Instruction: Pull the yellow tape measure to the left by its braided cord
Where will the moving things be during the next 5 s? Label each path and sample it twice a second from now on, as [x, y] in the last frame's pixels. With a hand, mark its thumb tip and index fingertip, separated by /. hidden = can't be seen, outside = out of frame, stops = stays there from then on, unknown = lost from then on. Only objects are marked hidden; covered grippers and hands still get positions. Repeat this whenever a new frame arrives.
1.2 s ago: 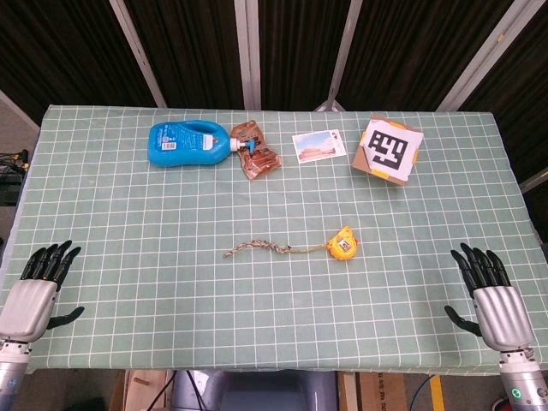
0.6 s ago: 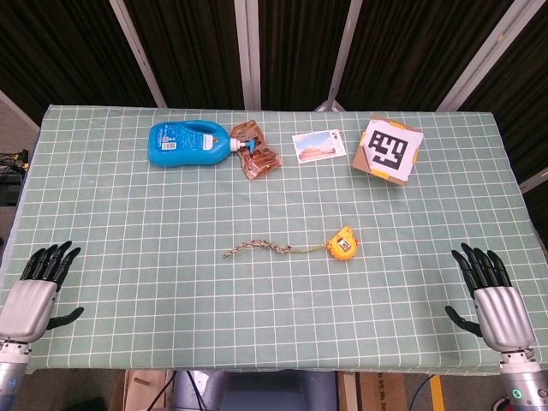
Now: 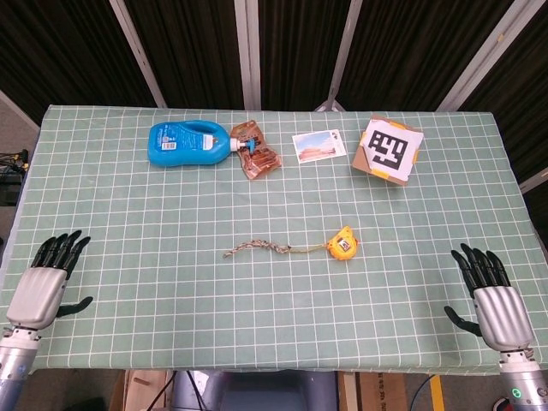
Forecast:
yellow tape measure with braided cord: [342, 245] [342, 245] [342, 245] [342, 245] [342, 245] [342, 245] [342, 245] [342, 245] [333, 245] [301, 245] [247, 242]
left robot hand: [92, 298]/[89, 238] [145, 269]/[152, 227] [192, 261]/[197, 235] [212, 261]/[216, 243] [221, 261]/[223, 250] [224, 260]/[225, 253] [224, 259]/[225, 253] [224, 258]/[225, 253] [210, 248]/[211, 244] [171, 230]/[173, 225] [114, 211]/[115, 206]

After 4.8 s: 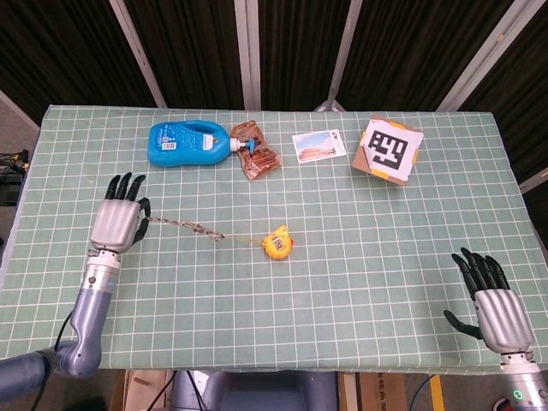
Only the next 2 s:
yellow tape measure with braided cord: [277, 244] [212, 239] [155, 236] [145, 235] [145, 235]
left robot hand: [146, 220]/[148, 215] [77, 201]/[77, 196] [24, 205]/[18, 182] [47, 254]/[32, 195] [78, 297]/[70, 235]

